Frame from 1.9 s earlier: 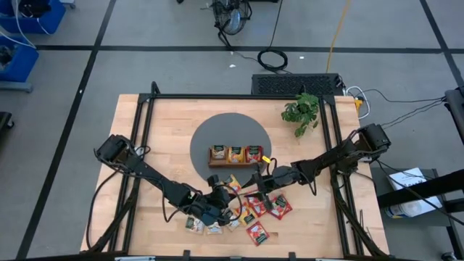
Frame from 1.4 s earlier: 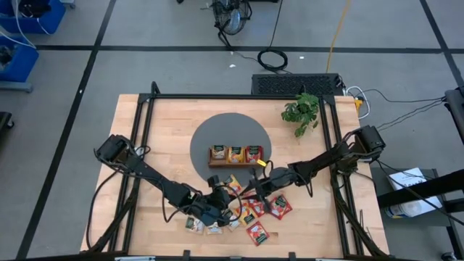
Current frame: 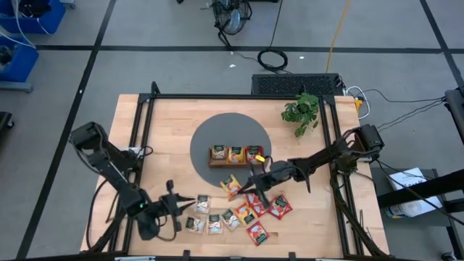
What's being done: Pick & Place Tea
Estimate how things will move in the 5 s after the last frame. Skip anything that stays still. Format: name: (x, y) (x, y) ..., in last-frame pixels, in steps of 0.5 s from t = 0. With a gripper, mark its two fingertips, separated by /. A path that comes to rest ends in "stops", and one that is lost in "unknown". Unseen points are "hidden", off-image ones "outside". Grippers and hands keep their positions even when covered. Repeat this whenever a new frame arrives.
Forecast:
grey tea packet: (233, 196) (225, 166) (217, 152) (215, 153) (218, 154) stops
robot's left gripper: (197, 200)/(197, 202) (198, 207)/(198, 208) (199, 205)/(199, 206) (200, 202)/(200, 204) (200, 201)/(200, 203) (200, 201)/(200, 203) (200, 201)/(200, 203) (201, 200)/(201, 203) (201, 202)/(201, 204) (206, 206)/(206, 209) (247, 208)/(246, 211)
robot's right gripper: (237, 193)/(237, 193) (224, 172)/(224, 172) (217, 145)/(217, 145) (217, 146)/(217, 146) (219, 147)/(219, 147) (219, 152)/(219, 152) (219, 152)/(219, 151) (219, 155)/(219, 148) (222, 152)/(223, 144) (251, 179)/(251, 179) (275, 195)/(275, 194)

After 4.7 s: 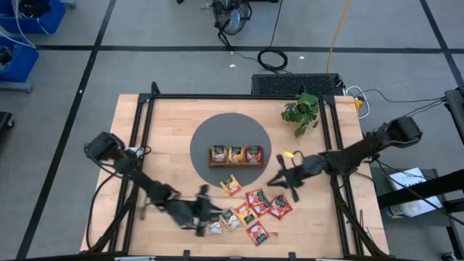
robot's left gripper: (224, 211)/(224, 213) (252, 211)/(251, 213) (257, 217)/(256, 219) (264, 224)/(263, 226) (277, 214)/(277, 216) (275, 212)/(275, 214) (274, 208)/(274, 210) (276, 206)/(276, 208) (277, 206)/(276, 208) (269, 212)/(269, 214) (242, 209)/(242, 211)
robot's right gripper: (266, 185)/(265, 184) (271, 187)/(271, 187) (279, 197)/(279, 197) (291, 208)/(291, 208) (289, 201)/(289, 200) (288, 203)/(289, 198) (287, 207)/(287, 202) (285, 207)/(285, 202) (284, 204)/(284, 204) stops

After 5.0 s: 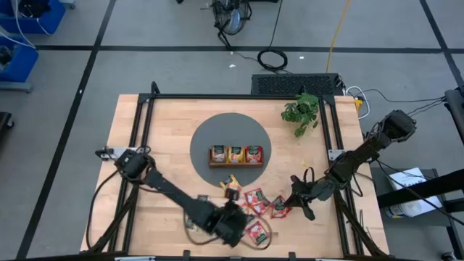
red tea packet: (279, 207) (277, 205) (270, 194) (258, 165) (252, 152) stops
robot's left gripper: (242, 209)/(242, 211) (221, 208)/(222, 210) (204, 208)/(205, 210) (208, 201)/(209, 203) (209, 200)/(210, 202) (209, 199)/(210, 201) (211, 199)/(212, 201) (212, 198)/(213, 199) (213, 200)/(213, 201) (220, 214)/(220, 215) (230, 247)/(230, 247)
robot's right gripper: (283, 207)/(283, 207) (284, 204)/(284, 204) (277, 192)/(277, 192) (261, 156)/(261, 156) (255, 147)/(255, 147) (255, 148)/(255, 148) (256, 148)/(256, 148) (255, 150)/(256, 147) (254, 156)/(254, 150) (261, 200)/(260, 197) (263, 198)/(262, 196)

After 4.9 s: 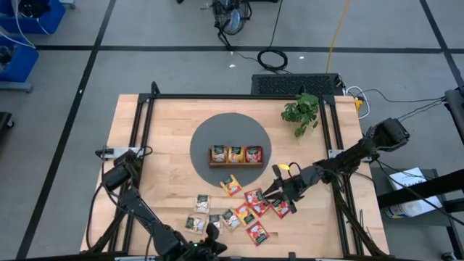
grey tea packet: (219, 154) (219, 154) (219, 154) (219, 154) (219, 154) (219, 153) (219, 152) (215, 155) (210, 160) stops
red tea packet: (253, 154) (253, 154) (253, 154) (253, 154) (253, 154) (253, 153) (253, 153) (249, 152) (243, 149) stops
round grey mat: (231, 150) (231, 150) (231, 150) (231, 150) (231, 150) (231, 149) (231, 149) (226, 150) (218, 153) stops
wooden tea organizer: (236, 157) (236, 157) (236, 157) (236, 157) (236, 157) (236, 156) (235, 156) (232, 156) (226, 157) stops
robot's left gripper: (229, 247)/(229, 247) (224, 222)/(224, 223) (213, 211)/(213, 211) (223, 192)/(223, 192) (225, 187)/(225, 188) (223, 182)/(224, 183) (217, 182)/(223, 189) (213, 187)/(220, 195) (215, 189)/(218, 192) (218, 187)/(219, 188) (221, 189)/(221, 189)
robot's right gripper: (263, 198)/(262, 196) (263, 198)/(262, 196) (259, 200)/(258, 198) (237, 193)/(236, 191) (234, 194)/(233, 193) (236, 187)/(236, 187) (240, 192)/(240, 192) stops

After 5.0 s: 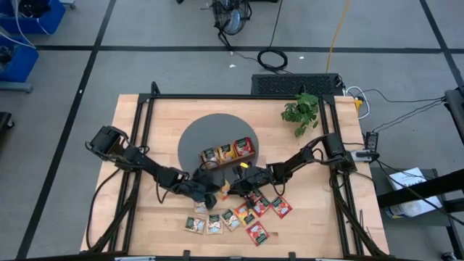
yellow tea packet: (223, 190) (227, 194) (230, 197) (233, 197) (233, 197) (233, 199) (243, 161) (237, 151) (229, 151) stops
robot's left gripper: (221, 189)/(221, 189) (223, 195)/(223, 195) (225, 197)/(225, 197) (228, 197)/(228, 197) (228, 194)/(229, 194) (219, 195)/(220, 202) (203, 187)/(203, 187) (206, 184)/(206, 184) (206, 181)/(207, 183) (208, 180)/(208, 180) (209, 176)/(210, 177)
robot's right gripper: (237, 192)/(237, 192) (241, 200)/(240, 195) (245, 202)/(242, 192) (237, 199)/(234, 190) (236, 197)/(236, 197) (237, 195)/(237, 195) (247, 160)/(247, 160) (241, 149)/(241, 149) (232, 146)/(232, 146) (233, 148)/(233, 148) (232, 150)/(232, 143)

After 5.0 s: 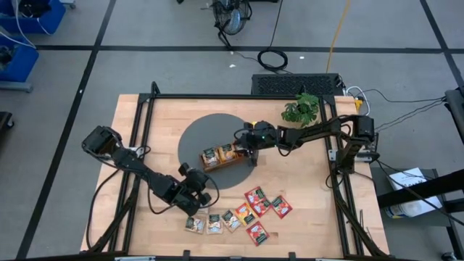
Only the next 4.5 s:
grey tea packet: (210, 157) (210, 157) (210, 156) (209, 152) (208, 147) (208, 150) stops
robot's left gripper: (209, 176)/(210, 177) (203, 182)/(203, 182) (201, 174)/(202, 175) (202, 167)/(202, 168) (208, 165)/(209, 165) (211, 171)/(211, 171) (222, 179)/(222, 180) (191, 172)/(192, 173) (189, 169)/(189, 169) (199, 164)/(200, 165)
robot's right gripper: (232, 150)/(232, 144) (251, 136)/(251, 136) (256, 145)/(256, 145) (252, 154)/(252, 154) (250, 161)/(250, 161) (251, 158)/(251, 158) stops

